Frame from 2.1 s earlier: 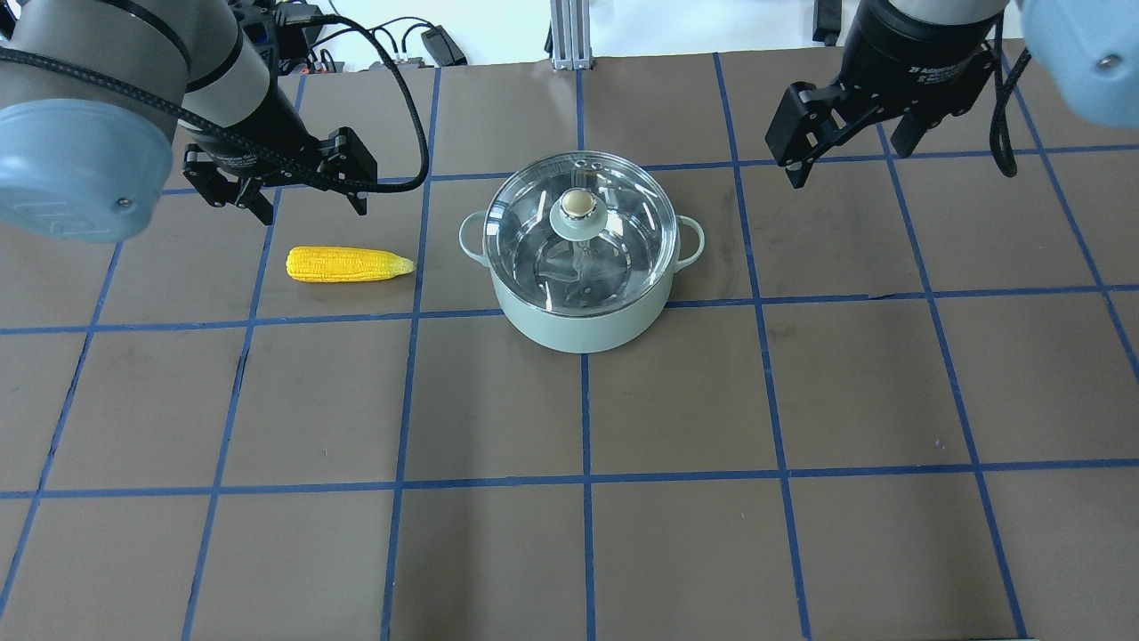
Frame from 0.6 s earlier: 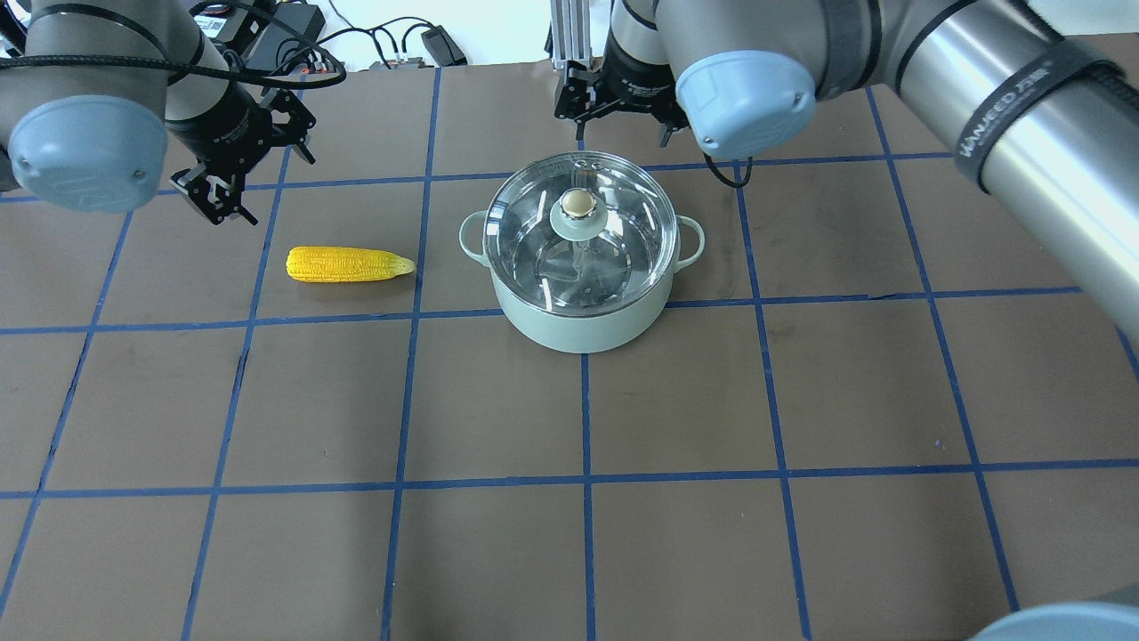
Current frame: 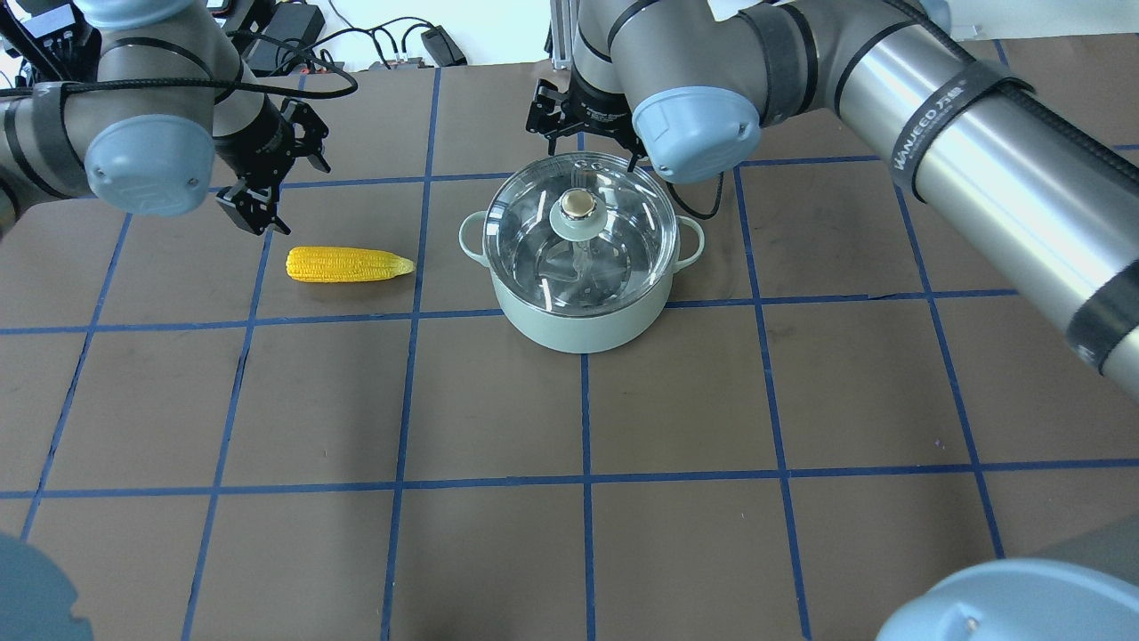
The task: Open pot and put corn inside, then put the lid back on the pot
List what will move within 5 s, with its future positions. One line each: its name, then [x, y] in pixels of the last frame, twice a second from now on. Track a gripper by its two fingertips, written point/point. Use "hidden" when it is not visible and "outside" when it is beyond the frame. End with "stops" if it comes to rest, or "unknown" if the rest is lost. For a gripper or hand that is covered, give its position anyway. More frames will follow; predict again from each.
yellow corn cob: [347, 265] [347, 265] [347, 265] [347, 265] [347, 265] [343, 252] [339, 191] [425, 175] [518, 186] [577, 212] [586, 228]
glass pot lid with knob: [580, 230] [580, 230] [580, 230] [579, 230] [576, 229] [601, 217] [759, 167] [890, 154] [947, 152] [938, 157] [936, 157]
robot's left gripper: [308, 250]/[336, 197] [320, 275]/[344, 226] [316, 286]/[338, 239] [320, 292]/[342, 246] [327, 286]/[345, 242] [323, 258]/[332, 235] [307, 202]/[314, 173] [403, 173]/[407, 149] [513, 202]/[516, 178] [564, 222]/[567, 199] [566, 238]/[571, 211]
robot's right gripper: [543, 163]/[610, 184] [543, 179]/[609, 201] [543, 191]/[610, 211] [549, 198]/[604, 212] [557, 200]/[593, 210] [573, 173]/[613, 182] [742, 127]/[792, 129] [907, 111]/[962, 104] [912, 120]/[966, 113] stops

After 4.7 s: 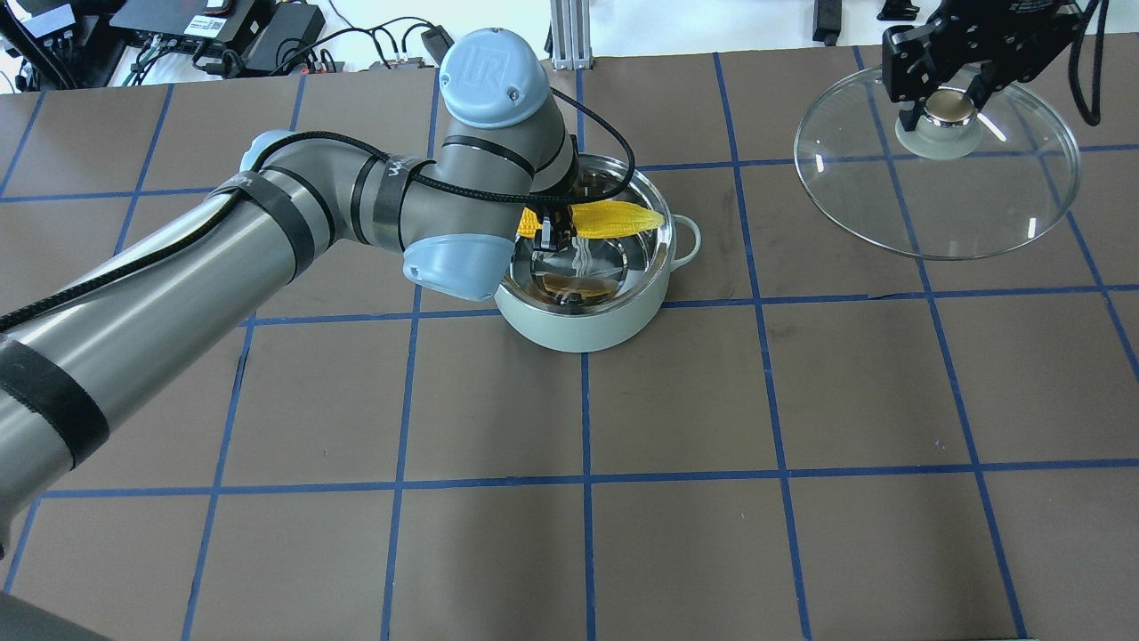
yellow corn cob: [587, 219] [585, 235] [578, 249] stops
glass pot lid with knob: [936, 157] [936, 157] [924, 153] [864, 144] [727, 151] [624, 172] [585, 201] [578, 215] [578, 220] stops
robot's left gripper: [567, 229]/[571, 207] [563, 248]/[571, 196] [554, 238]/[572, 173] [486, 200]/[531, 140] [355, 177]/[418, 133] [281, 187]/[362, 158] [267, 205]/[356, 192] [266, 235]/[357, 229] stops
robot's right gripper: [906, 122]/[959, 115] [905, 121]/[958, 114] [903, 120]/[955, 113] [851, 106]/[901, 103] [717, 109]/[763, 114] [597, 137]/[636, 151] [560, 169]/[597, 184] [564, 180]/[600, 194] [564, 184]/[600, 198] [563, 186]/[599, 201] [562, 194]/[598, 208]

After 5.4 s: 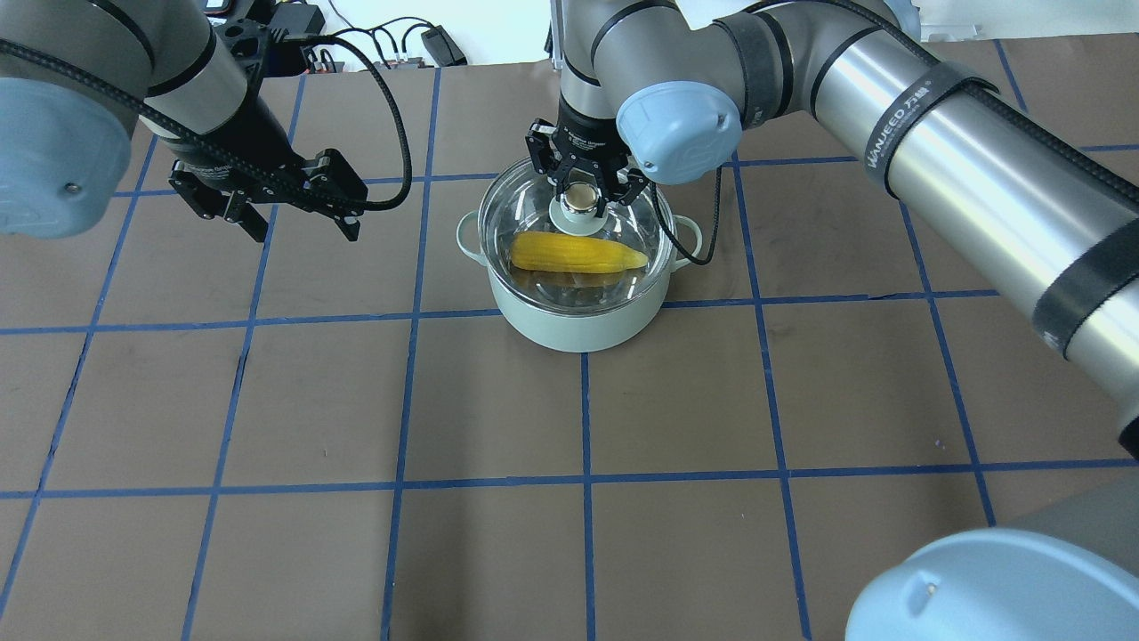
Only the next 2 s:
robot's right gripper: [563, 195]/[599, 209] [554, 190]/[605, 210] [552, 178]/[617, 199] [637, 145]/[722, 145] [720, 153]/[815, 141]

